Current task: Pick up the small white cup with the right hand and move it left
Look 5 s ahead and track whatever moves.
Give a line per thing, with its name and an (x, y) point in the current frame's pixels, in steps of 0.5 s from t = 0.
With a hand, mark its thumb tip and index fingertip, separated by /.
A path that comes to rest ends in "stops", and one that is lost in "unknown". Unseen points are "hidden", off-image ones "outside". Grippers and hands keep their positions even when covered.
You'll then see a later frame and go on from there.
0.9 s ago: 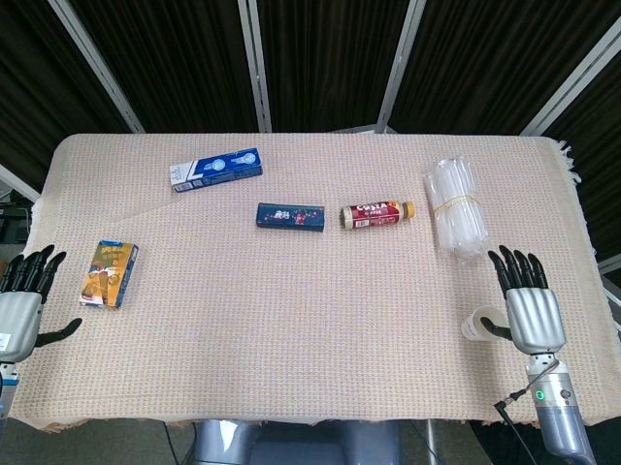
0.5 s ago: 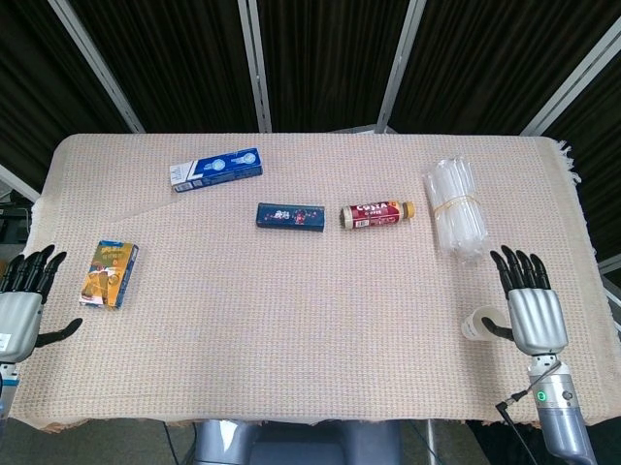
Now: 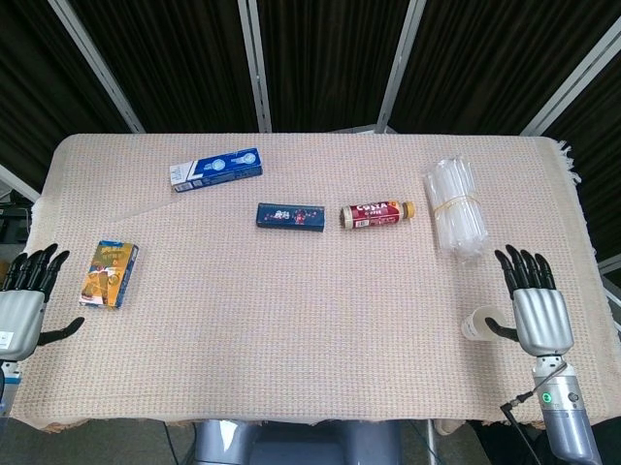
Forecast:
small white cup: (482, 324) (482, 324) (482, 324) (482, 324) (476, 323) (451, 312) (418, 307) (420, 302) (435, 297) stops
right robot hand: (486, 319)/(496, 251) (475, 360)/(470, 288) (471, 350)/(464, 294) (475, 345)/(469, 301) (474, 337)/(471, 311) (450, 325)/(449, 301) (418, 318)/(418, 296) (421, 312)/(421, 292) (442, 310)/(441, 274) (439, 311)/(435, 273) (436, 309)/(432, 276)

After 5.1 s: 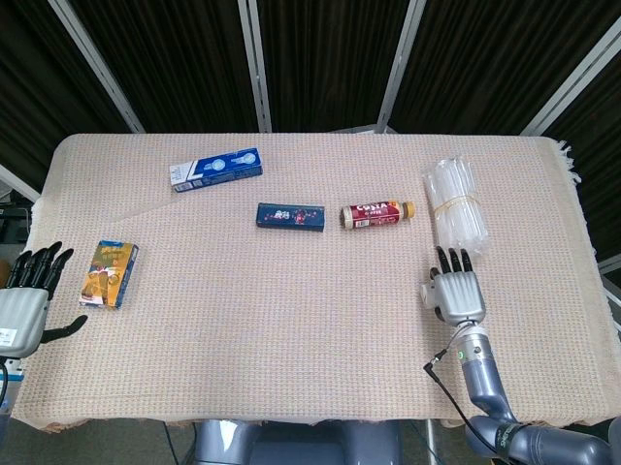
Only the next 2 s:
small white cup: (440, 294) (417, 294) (393, 292) (386, 292) (399, 293)
right robot hand: (436, 308)/(432, 277) (414, 308)/(414, 281) (389, 305)/(394, 280) (379, 304)/(388, 279) (391, 303)/(402, 278)

